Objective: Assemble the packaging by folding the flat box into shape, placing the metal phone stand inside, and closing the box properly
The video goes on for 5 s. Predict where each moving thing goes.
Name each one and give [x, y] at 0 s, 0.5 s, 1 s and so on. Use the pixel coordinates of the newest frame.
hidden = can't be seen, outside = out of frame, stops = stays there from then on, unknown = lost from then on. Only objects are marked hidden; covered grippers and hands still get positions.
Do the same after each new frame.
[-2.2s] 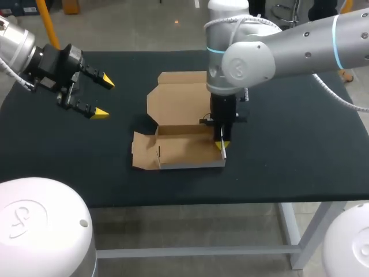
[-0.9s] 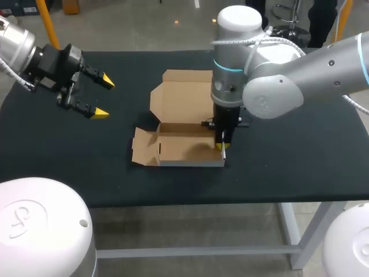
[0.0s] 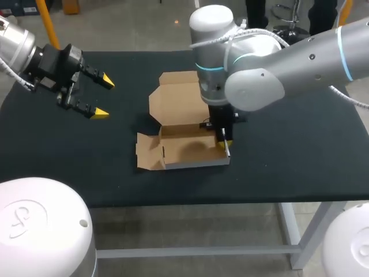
cardboard box: [186, 121] [183, 121] [181, 121] stops
robot's left gripper: [105, 98] [105, 98] [105, 98] [105, 98] [105, 98] [105, 98] [105, 98] [105, 98] [103, 98] [106, 113] [104, 114]
robot's right gripper: [227, 143] [226, 142] [221, 142] [220, 144] [221, 147] stops

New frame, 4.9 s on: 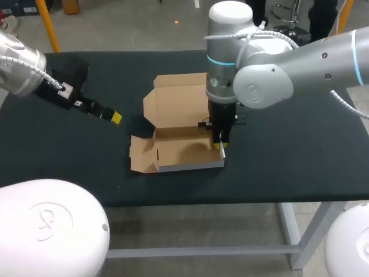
robot's left gripper: [105, 115] [98, 119] [111, 135] [120, 146] [124, 151] [132, 153] [136, 148] [144, 137] [149, 137] [122, 138] [113, 149]

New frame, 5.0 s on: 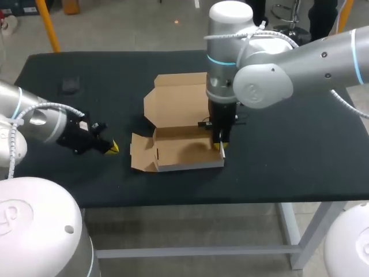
robot's left gripper: [113, 149] [118, 154] [124, 155] [132, 154] [137, 151] [143, 147] [147, 145] [146, 144] [145, 145] [147, 145] [150, 145]

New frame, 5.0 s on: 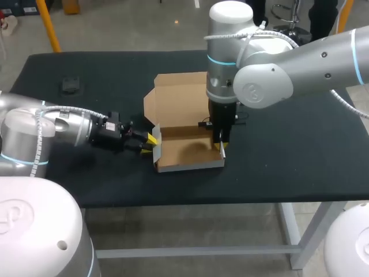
robot's left gripper: [150, 145] [153, 144] [156, 145] [157, 148] [158, 149] stops

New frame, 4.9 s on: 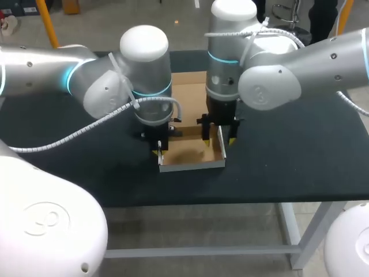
robot's left gripper: [160, 150] [159, 150] [159, 150] [156, 150] [151, 151] [149, 150] [152, 150] [152, 150] [155, 146] [148, 140] [127, 140]
robot's right gripper: [220, 142] [229, 136] [240, 136] [245, 140] [263, 145] [266, 149] [264, 150] [263, 150] [264, 149] [266, 147] [273, 145]

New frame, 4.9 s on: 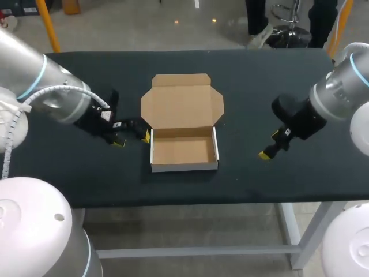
robot's left gripper: [133, 140] [109, 139] [91, 135] [85, 134] [86, 136] [87, 137] [86, 136] [84, 137] [83, 137] [77, 136] [78, 134]
robot's right gripper: [271, 145] [281, 142] [296, 136] [307, 130] [313, 127] stops

